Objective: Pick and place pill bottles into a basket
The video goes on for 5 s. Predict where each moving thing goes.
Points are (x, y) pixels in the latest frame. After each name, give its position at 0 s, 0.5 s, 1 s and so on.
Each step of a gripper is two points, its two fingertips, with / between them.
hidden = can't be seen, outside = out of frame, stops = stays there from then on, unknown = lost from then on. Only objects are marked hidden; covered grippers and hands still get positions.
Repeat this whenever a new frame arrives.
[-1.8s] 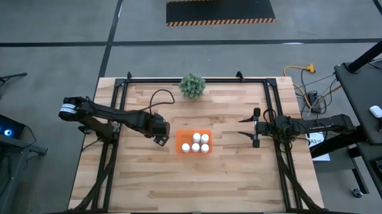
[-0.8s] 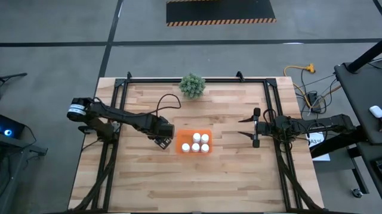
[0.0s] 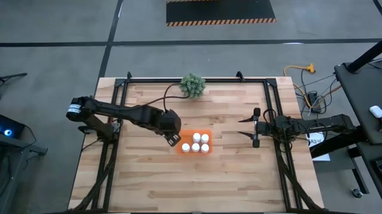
robot's left gripper: (171, 128)/(174, 132) (184, 133)/(187, 138) (185, 133)/(187, 138) (186, 134)/(188, 139) (185, 133)/(189, 140) (188, 131)/(190, 140) (210, 130)/(213, 139) (222, 140)/(220, 150) (186, 130)/(185, 141) (175, 129)/(174, 139) (163, 128)/(161, 138)

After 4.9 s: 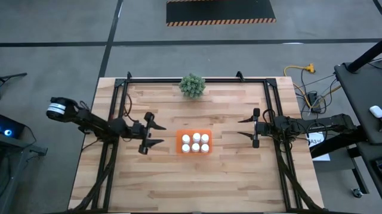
robot's left gripper: (165, 128)/(164, 138) (161, 128)/(159, 138) (155, 128)/(153, 138) (148, 127)/(146, 137) (148, 128)/(146, 138) (151, 131)/(149, 140) (153, 131)/(151, 141) stops

